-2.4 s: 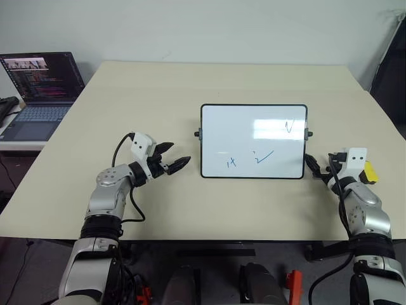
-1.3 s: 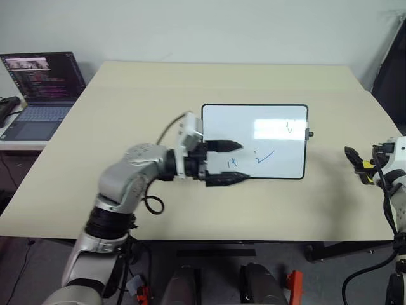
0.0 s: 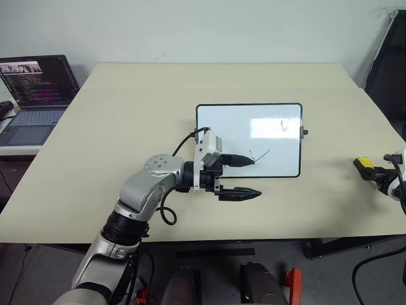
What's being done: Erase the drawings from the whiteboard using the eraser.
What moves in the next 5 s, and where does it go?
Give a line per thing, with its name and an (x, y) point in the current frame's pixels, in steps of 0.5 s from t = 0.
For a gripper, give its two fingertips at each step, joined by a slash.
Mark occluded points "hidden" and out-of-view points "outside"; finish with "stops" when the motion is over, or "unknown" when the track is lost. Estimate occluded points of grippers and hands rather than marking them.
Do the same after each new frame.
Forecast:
yellow and black eraser: (368, 168) (353, 160) (287, 124) (250, 136) (238, 148) (262, 149) (295, 149) (334, 152) (338, 150) (342, 148) (344, 146)
left gripper: (255, 163)/(262, 193) (243, 160)/(251, 189) (195, 154)/(206, 178) (189, 151)/(200, 176) (190, 152)/(203, 175) (190, 147)/(202, 171) (189, 141)/(201, 165) (188, 137)/(200, 161) (187, 135)/(198, 160) (185, 133)/(197, 158) (184, 130)/(197, 156)
right gripper: (353, 161)/(369, 166) (338, 154)/(354, 158) (271, 122)/(289, 120) (236, 137)/(252, 132) (226, 149)/(239, 142) (250, 151)/(264, 144) (280, 151)/(298, 144) (316, 152)/(337, 147) (319, 150)/(340, 146) (323, 148)/(344, 144) (325, 147)/(346, 142)

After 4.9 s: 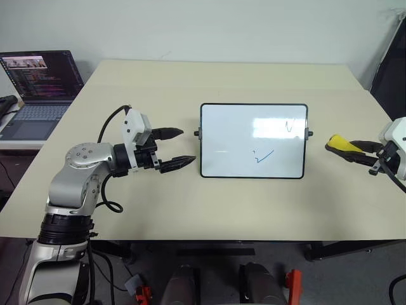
yellow and black eraser: (344, 146) (343, 145) (307, 144) (277, 146) (273, 146) (261, 153) (240, 168) (259, 157) (266, 157) (292, 158) (348, 144)
right gripper: (325, 147)/(346, 142) (324, 145)/(345, 141) (291, 144)/(310, 140) (263, 145)/(280, 141) (259, 145)/(275, 141) (249, 153)/(264, 148) (229, 170)/(242, 163) (248, 159)/(262, 153) (255, 158)/(268, 153) (278, 160)/(295, 154) (329, 144)/(351, 139)

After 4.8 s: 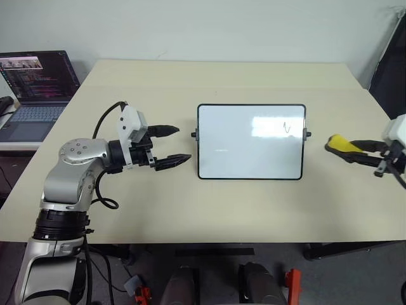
yellow and black eraser: (344, 146) (340, 138) (327, 128) (314, 119) (302, 118) (284, 132) (313, 123) (363, 134) (367, 162) (367, 168) (372, 172)
left gripper: (180, 130)/(192, 156) (181, 131)/(192, 157) (184, 133)/(195, 159) (186, 134)/(197, 160) (187, 136)/(198, 162) (187, 137)/(198, 163) (190, 137)/(201, 163) (225, 147)/(234, 177) (243, 154)/(250, 185) (206, 140)/(221, 164) (159, 122)/(183, 134)
right gripper: (325, 147)/(347, 142) (323, 138)/(343, 133) (311, 127)/(330, 124) (300, 117)/(317, 115) (290, 116)/(305, 114) (275, 134)/(288, 129) (301, 123)/(317, 119) (350, 129)/(368, 131) (354, 156)/(371, 160) (338, 151)/(358, 153) (313, 144)/(339, 141)

